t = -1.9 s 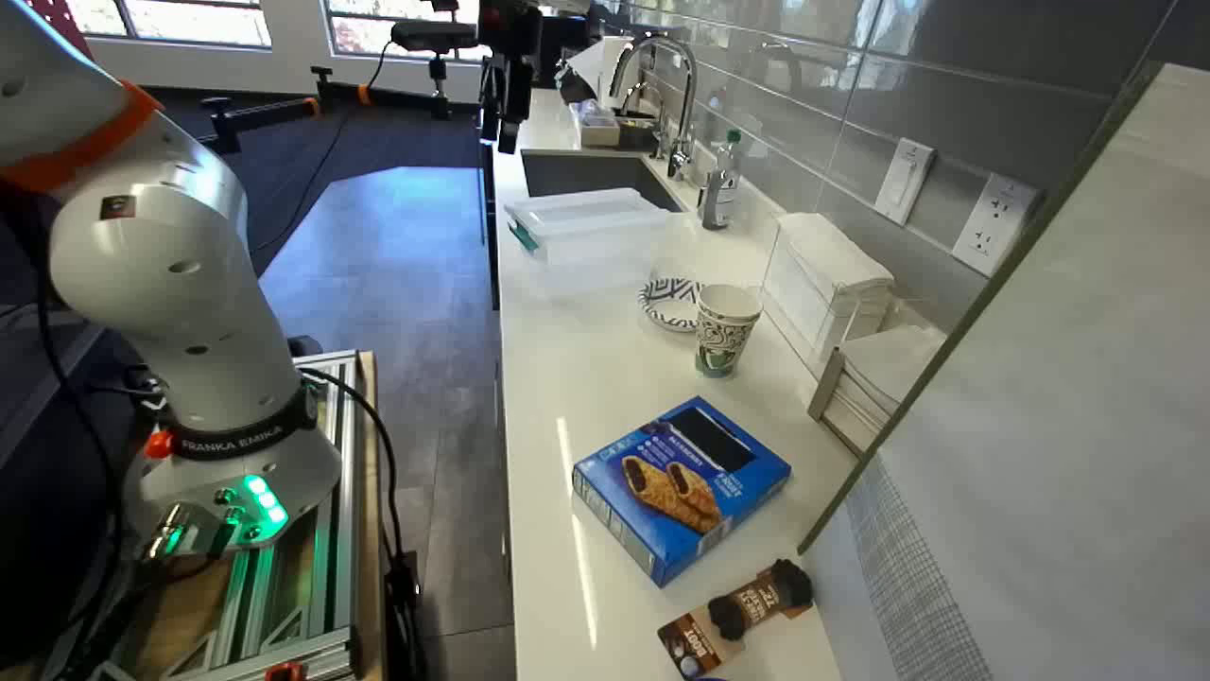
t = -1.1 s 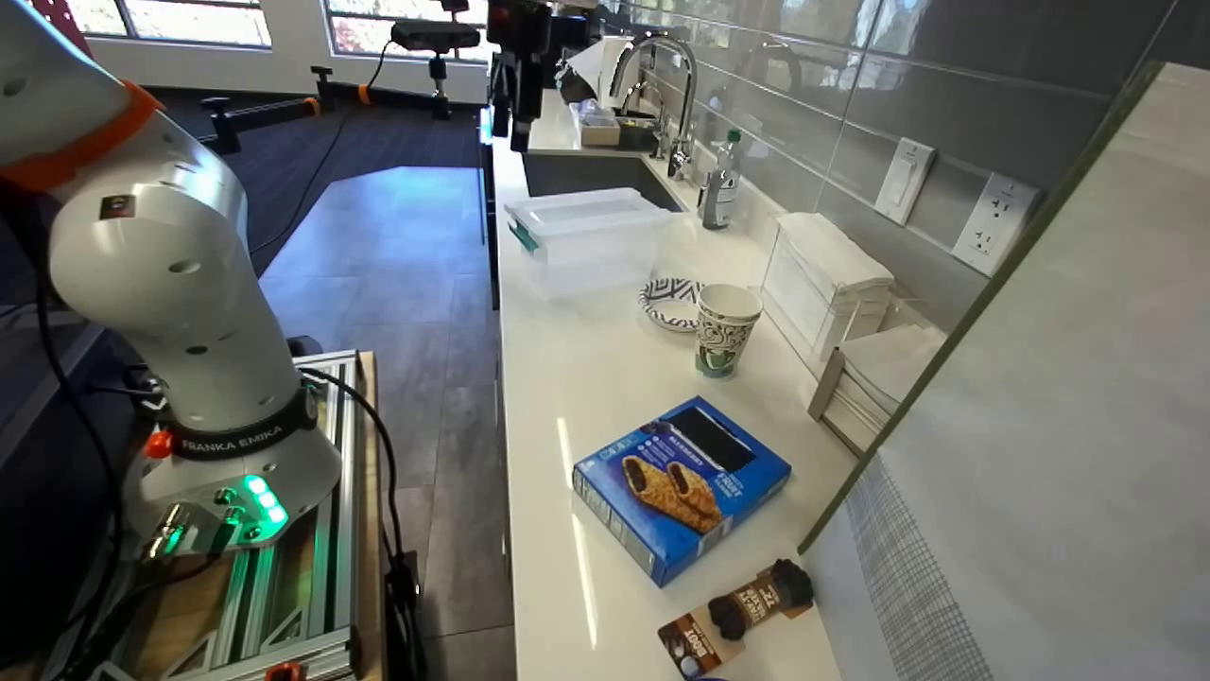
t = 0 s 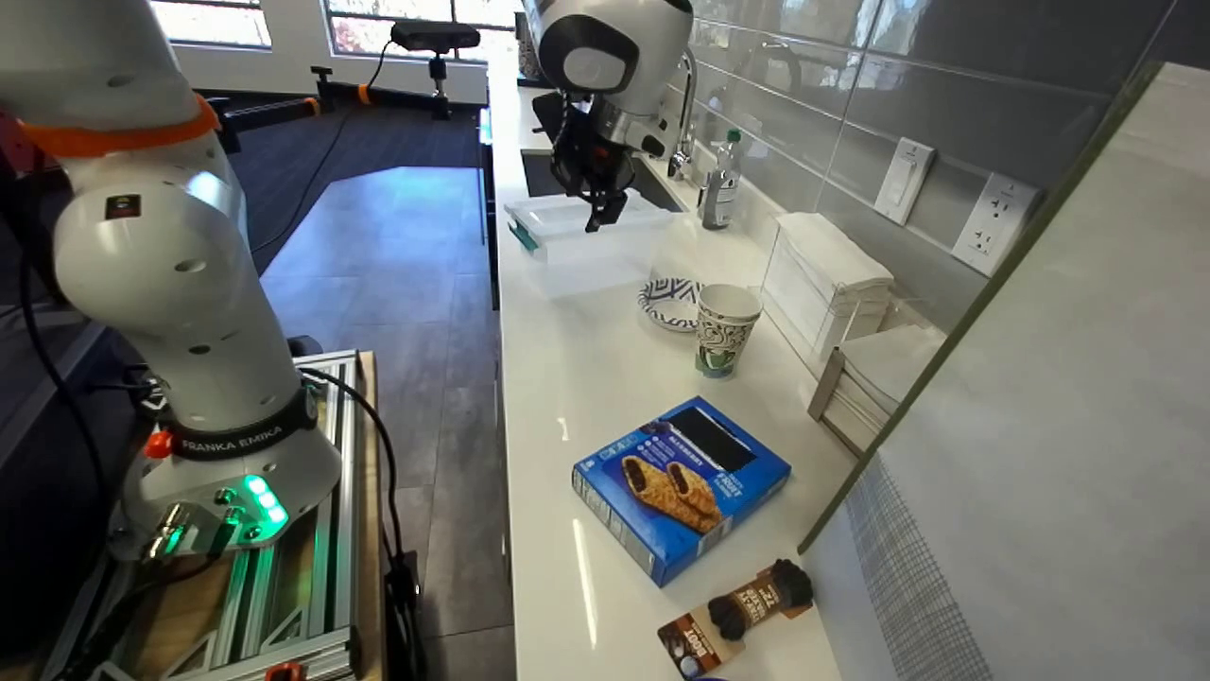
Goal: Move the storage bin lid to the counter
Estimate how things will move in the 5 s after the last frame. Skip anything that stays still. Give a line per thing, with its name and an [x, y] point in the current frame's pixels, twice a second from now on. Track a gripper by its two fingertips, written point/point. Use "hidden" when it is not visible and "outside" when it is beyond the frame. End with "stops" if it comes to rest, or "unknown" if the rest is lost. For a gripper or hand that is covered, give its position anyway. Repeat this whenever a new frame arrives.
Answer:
gripper: [592, 230]/[572, 196] [588, 239]/[576, 217] [594, 239]/[582, 217] [594, 242]/[585, 219] [598, 233]/[591, 215] [602, 220]/[599, 210] stops

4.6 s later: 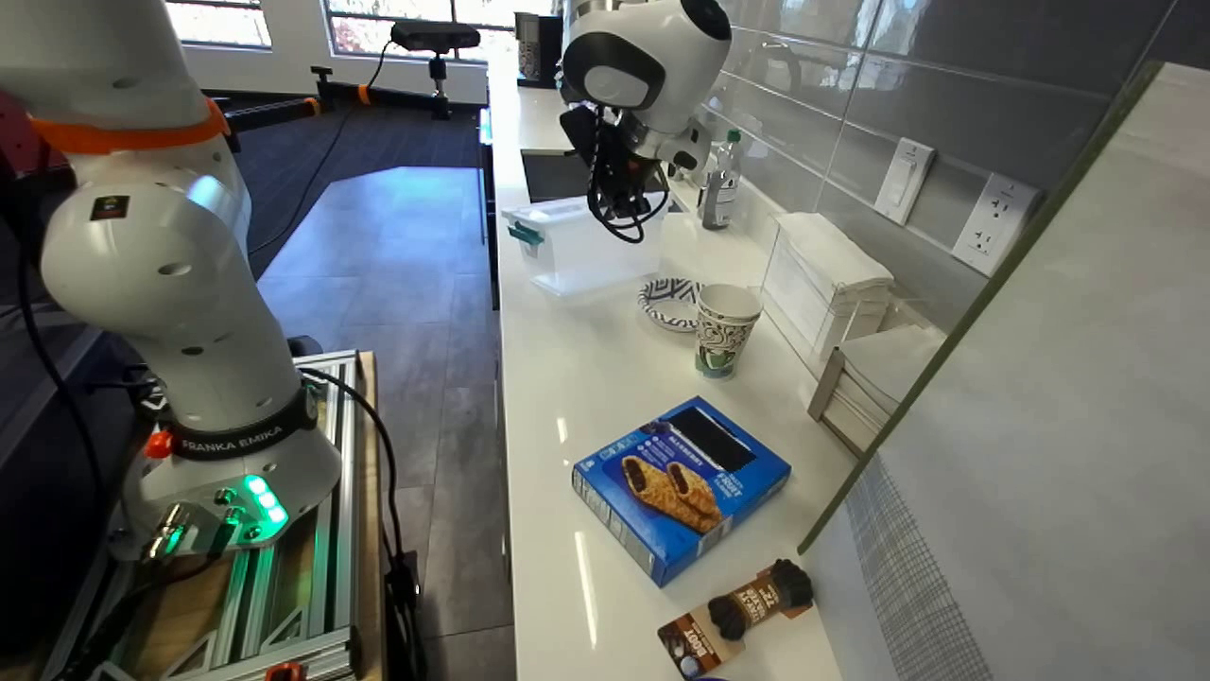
clear plastic bin lid: [588, 210] [585, 211] [583, 213] [577, 214] [577, 211] [577, 207] [588, 191] [620, 176] [652, 161] [676, 156] [686, 169]
gripper: [608, 220]/[602, 211] [608, 221]/[602, 212] [609, 227]/[600, 214] [603, 233]/[597, 225] [603, 230]/[598, 222] [603, 222]/[598, 215] [614, 207]/[609, 199] [635, 198]/[630, 188] [658, 173]/[657, 163] [674, 176]/[676, 167] [676, 191]/[678, 183]

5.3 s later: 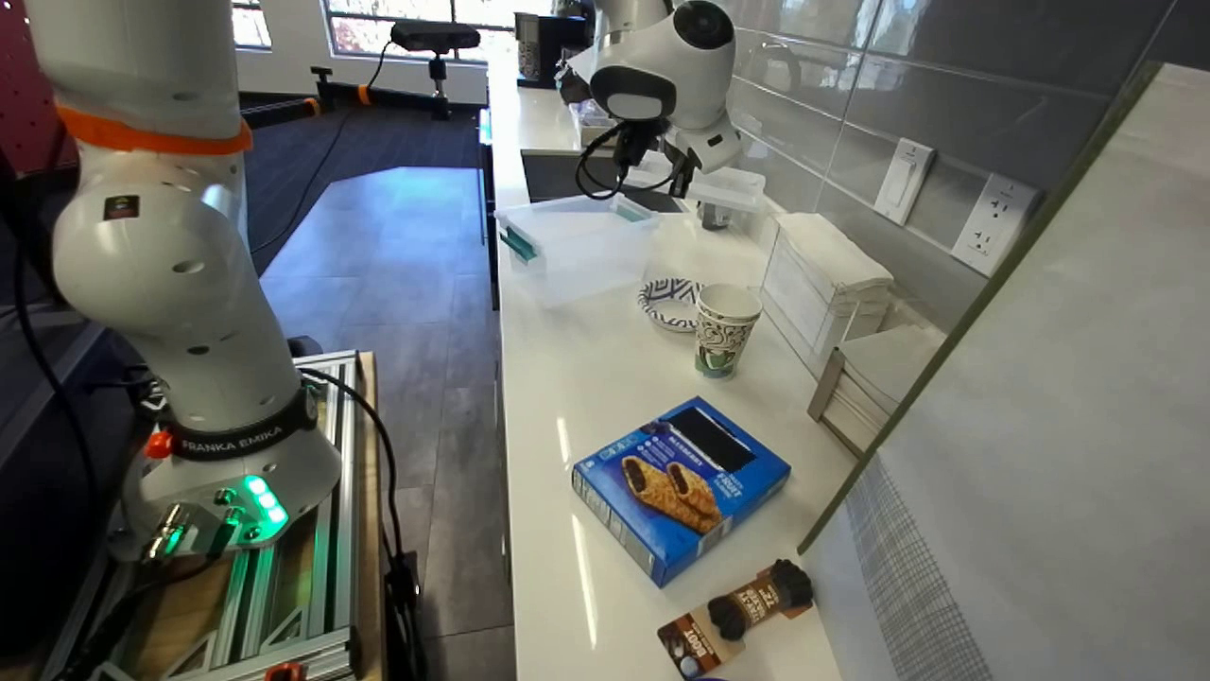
clear plastic bin lid: [692, 178] [693, 176] [709, 191] [718, 220] [715, 242] [714, 246] [711, 255] [709, 261] stops
gripper: [681, 196]/[683, 188] [682, 195]/[684, 187] [683, 192]/[686, 185] [681, 214]/[686, 207] [685, 220]/[690, 214] [686, 227]/[690, 220] [687, 237]/[691, 230] [687, 242]/[691, 236] [678, 254]/[682, 248] [677, 257]/[683, 245] [679, 238]/[692, 208]

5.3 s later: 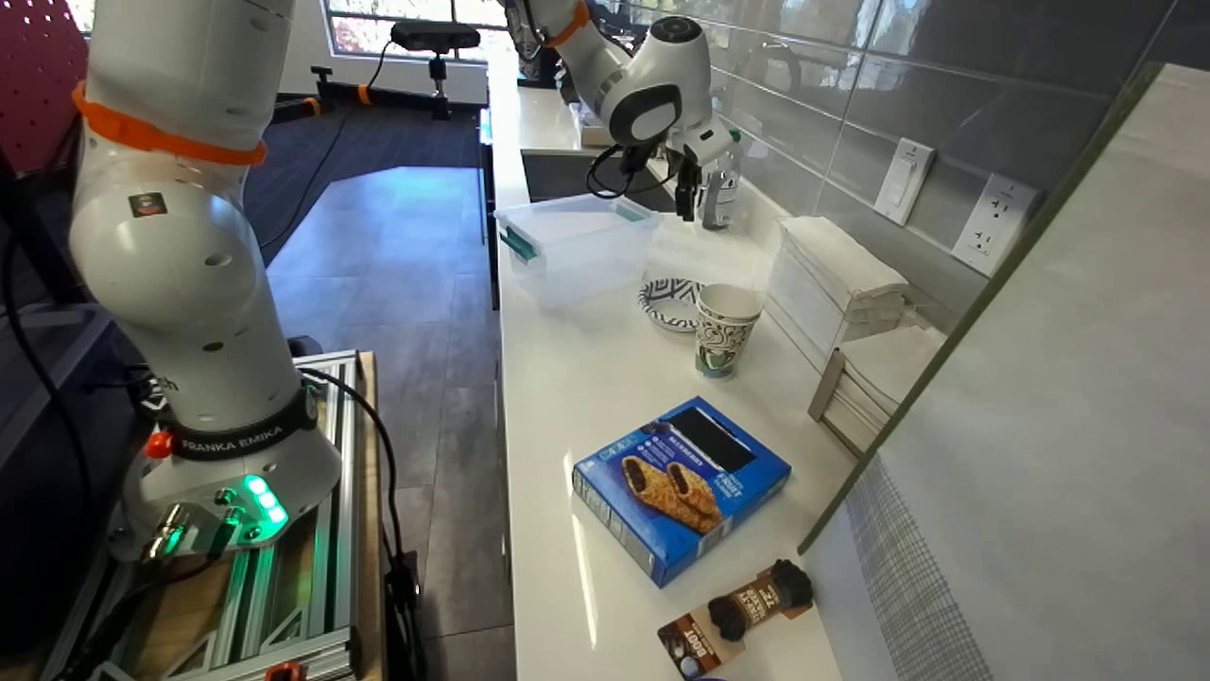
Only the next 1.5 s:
gripper: [690, 219]/[697, 185] [684, 199]/[677, 169] [672, 195]/[652, 174] [707, 157]/[673, 156]

